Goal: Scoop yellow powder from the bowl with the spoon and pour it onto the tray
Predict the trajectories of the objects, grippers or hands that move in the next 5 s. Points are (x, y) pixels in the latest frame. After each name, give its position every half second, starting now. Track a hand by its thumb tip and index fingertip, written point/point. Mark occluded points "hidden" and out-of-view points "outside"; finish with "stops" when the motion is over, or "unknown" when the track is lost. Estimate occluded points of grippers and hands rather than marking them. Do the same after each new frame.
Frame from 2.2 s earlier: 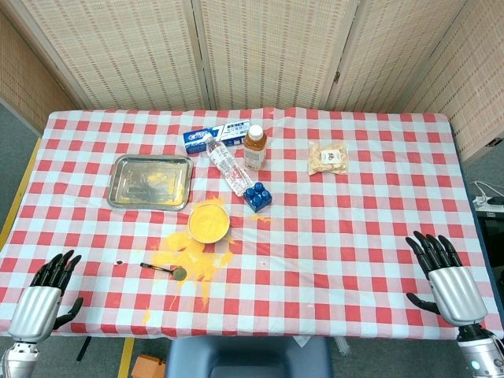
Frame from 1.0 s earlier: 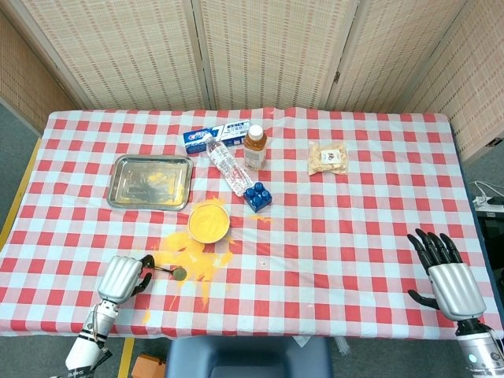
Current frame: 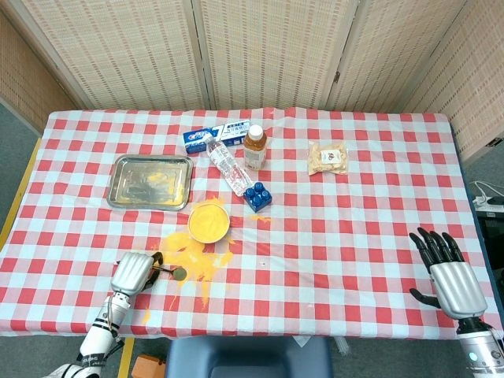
small metal spoon: (167, 271) (167, 271) (166, 271) (166, 269) (170, 256) (192, 230) (195, 224) (194, 224) (194, 224) (196, 232) (199, 238)
left robot hand: (158, 269)/(161, 262) (160, 269)/(161, 264) (159, 269)/(161, 264) (158, 267)/(159, 262) (161, 255)/(162, 250) (183, 229)/(185, 224) (188, 222)/(189, 217) (184, 221)/(186, 216) (180, 220)/(182, 215) (183, 235)/(187, 230) (190, 247)/(193, 241)
right robot hand: (410, 290)/(409, 233) (410, 290)/(409, 233) (410, 290)/(409, 233) (410, 290)/(409, 234) (411, 290)/(411, 233) (415, 286)/(417, 229) (416, 286)/(419, 229) (416, 288)/(419, 230) (416, 289)/(418, 232) (415, 291)/(417, 233) (415, 293)/(417, 235)

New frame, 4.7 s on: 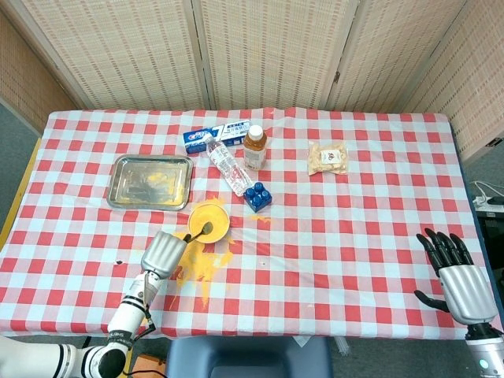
left robot hand: (187, 242)/(190, 236) (192, 250)/(194, 244) (197, 251)/(201, 244) (194, 258)/(201, 249) (198, 272)/(208, 261) (198, 272)/(206, 261) (198, 267)/(204, 258) (199, 266)/(206, 258) stops
right robot hand: (415, 291)/(417, 234) (415, 294)/(417, 236) (416, 295)/(417, 236) (412, 297)/(414, 239) stops

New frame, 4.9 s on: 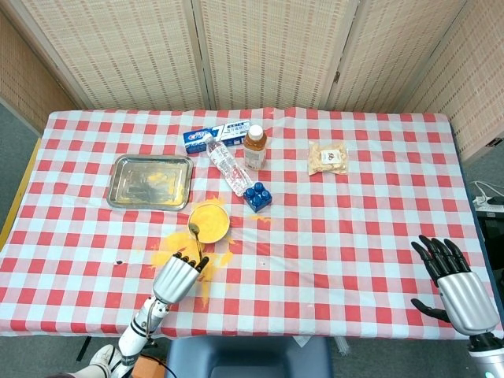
small metal spoon: (198, 243) (203, 240) (207, 232) (209, 224) (207, 228) (205, 232) (205, 222) (207, 227) (206, 233) (203, 236) (202, 232)
left robot hand: (201, 266)/(207, 258) (204, 255)/(206, 248) (208, 241)/(207, 234) (210, 229)/(208, 222) (207, 232)/(206, 225) (205, 235)/(203, 228) (205, 225)/(203, 218) (209, 231)/(207, 224) (207, 236)/(205, 228) (204, 238)/(202, 230) (204, 232)/(201, 225)

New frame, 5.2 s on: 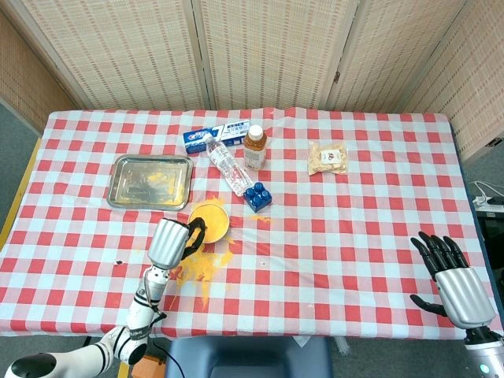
small metal spoon: (202, 228) (206, 220) (209, 224) (203, 233) (198, 230) (200, 225) (203, 220) (205, 220) (205, 228) (202, 235) (196, 217)
left robot hand: (204, 228)/(201, 220) (207, 220)/(205, 213) (209, 228)/(206, 220) (203, 237)/(201, 229) (198, 231)/(197, 224) (201, 225)/(199, 218) (204, 221)/(201, 214) (206, 222)/(203, 215) (205, 231)/(203, 223) (201, 236)/(199, 229) (196, 219)/(193, 212)

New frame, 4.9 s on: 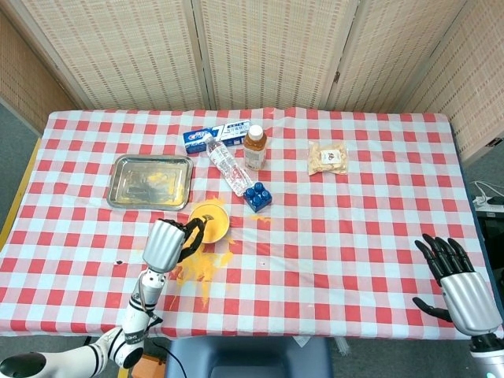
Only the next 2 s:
small metal spoon: (202, 226) (177, 191) (162, 176) (159, 184) (172, 184)
left robot hand: (202, 229)/(200, 222) (177, 192)/(174, 186) (162, 172)/(161, 166) (158, 175)/(157, 168) (157, 176)/(155, 143)
right robot hand: (413, 298)/(415, 241) (415, 295)/(417, 238) (417, 289)/(419, 232) stops

